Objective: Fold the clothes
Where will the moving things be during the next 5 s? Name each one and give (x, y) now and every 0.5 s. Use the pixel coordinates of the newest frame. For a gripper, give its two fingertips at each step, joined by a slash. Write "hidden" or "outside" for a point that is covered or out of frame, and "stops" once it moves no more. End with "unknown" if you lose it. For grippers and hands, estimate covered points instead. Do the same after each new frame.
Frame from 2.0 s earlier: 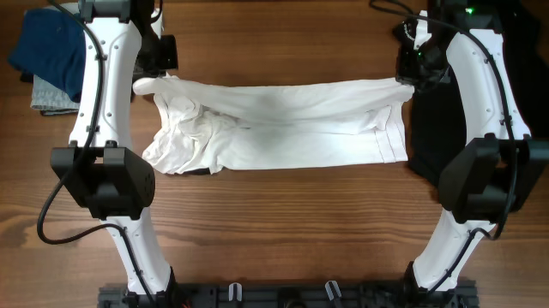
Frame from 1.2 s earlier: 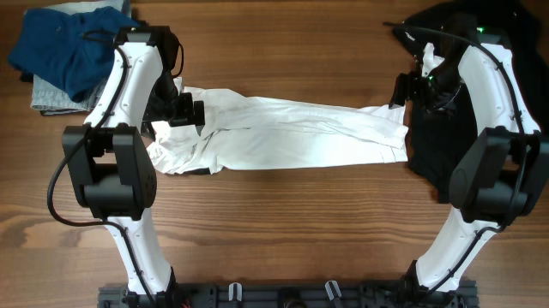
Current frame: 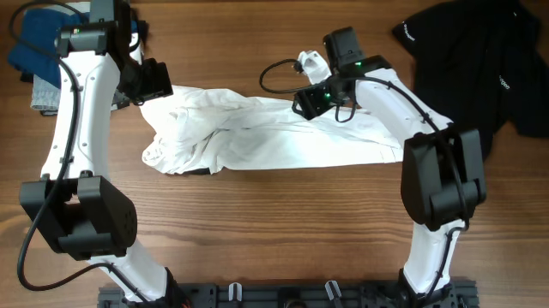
white T-shirt with black lettering: (263, 133) (263, 133) (263, 133) (263, 133) (269, 133) (273, 131) (258, 131) (243, 132) (238, 132) (238, 132) (243, 134)
robot's left gripper: (130, 101)/(166, 92) (130, 101)/(166, 92) (130, 100)/(166, 91) (126, 98)/(170, 87) (126, 98)/(170, 87) (126, 97)/(170, 86) (126, 95)/(170, 84) (126, 94)/(170, 83) (128, 99)/(172, 89) (161, 121)/(196, 124) (173, 133)/(191, 133)
robot's right gripper: (295, 109)/(314, 97) (303, 114)/(304, 114) (314, 137)/(318, 135) (375, 127)/(405, 130) (382, 138)/(383, 138) (386, 118)/(387, 119) (285, 118)/(286, 118) (261, 119)/(265, 118) (262, 112)/(299, 103) (301, 100)/(338, 98) (301, 100)/(338, 98)

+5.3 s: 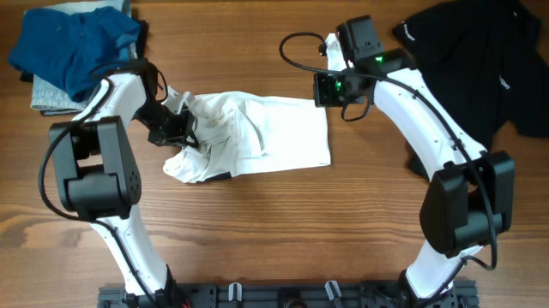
white T-shirt with black lettering: (247, 135) (248, 129) (274, 124) (276, 129) (276, 129) (276, 129) (276, 129) (276, 129) (276, 129) (279, 130) (282, 131)
robot's left gripper: (192, 145)/(192, 145) (191, 117)/(191, 117) (280, 118)/(288, 120) (285, 121)/(312, 130) (291, 51)/(330, 68) (103, 54)/(145, 30) (89, 64)/(130, 38) (90, 67)/(131, 40) (82, 71)/(124, 44) (82, 77)/(125, 50) (91, 89)/(132, 63)
robot's right gripper: (315, 97)/(315, 97) (308, 137)/(308, 137) (305, 137)/(305, 137) (401, 32)/(402, 32) (394, 41)/(408, 47) (233, 115)/(256, 101) (258, 101)/(262, 99) (329, 77)/(334, 76) (292, 113)/(319, 110) (306, 148)/(307, 148) (324, 179)/(351, 181)

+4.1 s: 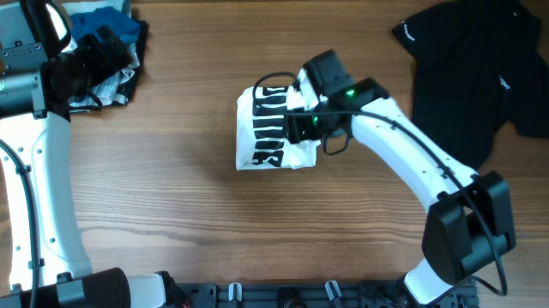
white T-shirt with black lettering: (276, 129) (280, 130) (283, 131) (283, 131) (270, 127) (256, 124) (236, 120) (228, 120) (228, 121) (227, 114) (188, 52)
robot's left gripper: (81, 72)/(124, 45) (83, 79)/(126, 52) (93, 92)/(134, 66) (164, 99)/(205, 86) (237, 107)/(277, 109) (240, 130)/(276, 138) (177, 122)/(214, 124) (221, 94)/(258, 113) (231, 126)/(263, 145) (239, 123)/(240, 124) (187, 47)/(188, 48)
robot's right gripper: (285, 134)/(310, 129) (314, 153)/(315, 153) (324, 175)/(351, 178) (341, 83)/(377, 92) (340, 85)/(378, 93) (340, 89)/(379, 96) (342, 88)/(383, 96) stops

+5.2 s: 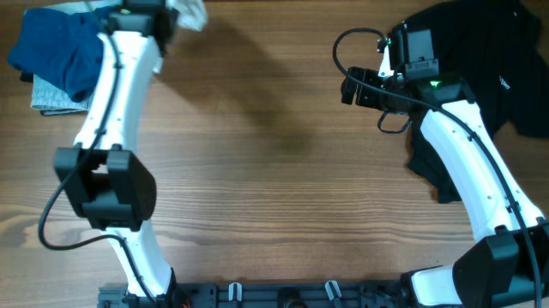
white T-shirt with black lettering: (169, 21) (111, 26) (53, 30) (65, 37) (72, 47) stops
robot's left gripper: (140, 11)/(141, 12) outside (40, 19)/(42, 20) (129, 43)/(168, 54) outside (57, 28)/(99, 24) (9, 35)/(79, 31) (19, 97)/(90, 90) (3, 89)/(84, 82) (138, 143)/(188, 152) (144, 162)/(190, 167)
robot's right gripper: (343, 87)/(384, 94) (344, 91)/(385, 98) (344, 91)/(385, 98) (344, 87)/(384, 95) (343, 87)/(384, 95) (342, 77)/(383, 83) (347, 55)/(390, 60) stops

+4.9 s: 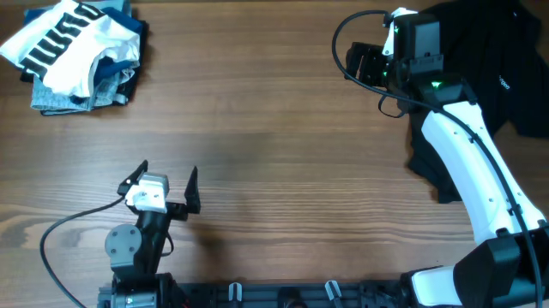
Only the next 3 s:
robot's right gripper: (349, 55)/(392, 60) (349, 55)/(392, 60) (350, 52)/(394, 58) (373, 123)/(419, 110) (370, 164)/(415, 150) stops

